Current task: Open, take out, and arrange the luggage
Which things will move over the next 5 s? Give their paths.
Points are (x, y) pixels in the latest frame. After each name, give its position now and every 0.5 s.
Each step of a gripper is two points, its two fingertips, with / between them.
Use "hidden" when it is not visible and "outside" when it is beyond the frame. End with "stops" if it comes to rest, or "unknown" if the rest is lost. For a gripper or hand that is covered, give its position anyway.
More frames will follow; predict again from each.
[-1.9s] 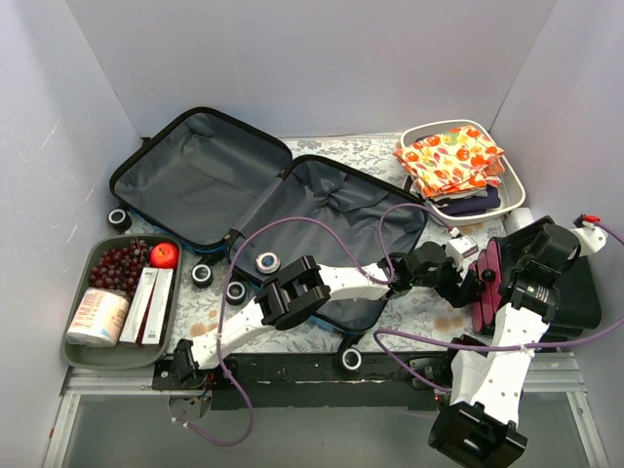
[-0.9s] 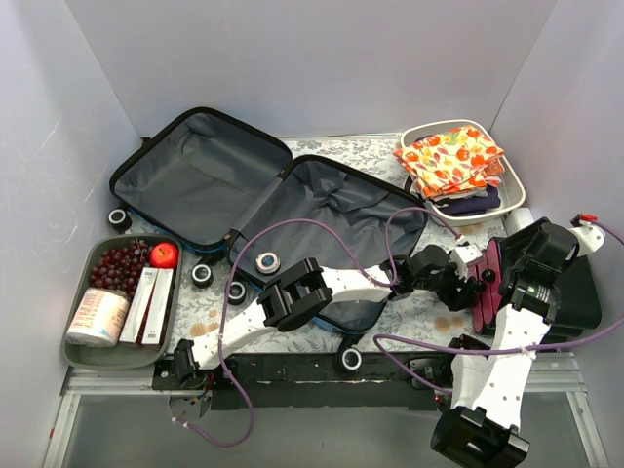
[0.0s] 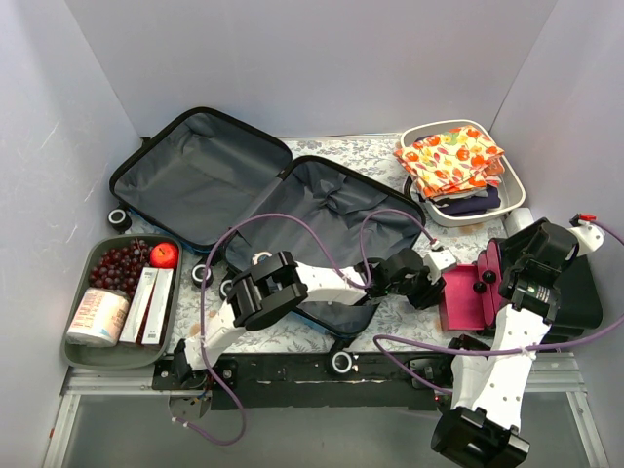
robot's left gripper: (435, 291)/(440, 299) (426, 281)/(442, 311) (425, 239)/(446, 269) (282, 185)/(313, 177) (257, 167)/(284, 152) (245, 176)/(270, 159) (224, 156)/(255, 145) (225, 124)/(255, 114) (225, 124)/(252, 114) (228, 125)/(255, 116) (229, 137)/(256, 129)
robot's right gripper: (515, 239)/(530, 256) (513, 243)/(531, 262) (493, 223)/(517, 236) (367, 224)/(392, 218) (330, 253)/(347, 234) (276, 258)/(283, 233) (264, 281)/(264, 255) (275, 261)/(281, 242) (265, 272)/(267, 253) (261, 272)/(260, 253) (252, 271)/(250, 263)

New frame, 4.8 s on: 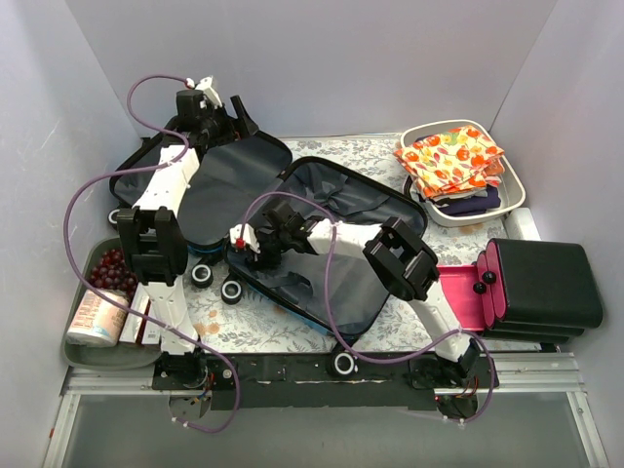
small round blue jar: (257, 256) (269, 253) (308, 233) hidden hidden hidden hidden hidden hidden (454, 284) hidden
robot's left gripper: (230, 135)/(257, 127) (225, 134)/(252, 127) (242, 155)/(264, 147) (282, 182)/(310, 185) (271, 189)/(302, 189) (269, 188)/(300, 188) (269, 188)/(300, 188) (270, 189)/(301, 188) (272, 188)/(303, 188) stops
robot's right gripper: (251, 269)/(250, 261) (261, 266)/(262, 258) (298, 229)/(304, 222) (366, 238)/(375, 237) (450, 263)/(461, 265) (453, 298)/(462, 299) (455, 295)/(464, 298) (451, 288)/(467, 293) (446, 274)/(463, 280) (431, 256)/(448, 263) (415, 272)/(427, 276)

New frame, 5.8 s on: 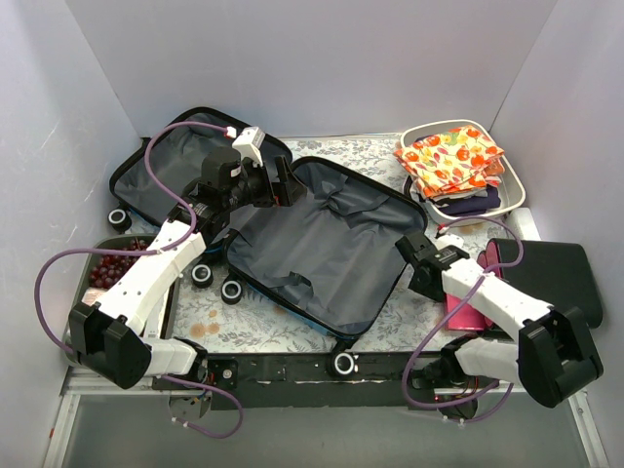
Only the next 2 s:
pink drawer with black knob: (471, 297) (486, 297) (496, 297) stops
robot's left gripper: (276, 188)/(306, 188) (276, 188)/(306, 188) (276, 191)/(306, 191) (269, 193)/(300, 192) (249, 196)/(283, 190)
robot's right gripper: (422, 289)/(434, 294) (446, 281)/(459, 288) (459, 281)/(473, 289) (431, 265)/(461, 276) (406, 213)/(439, 218)

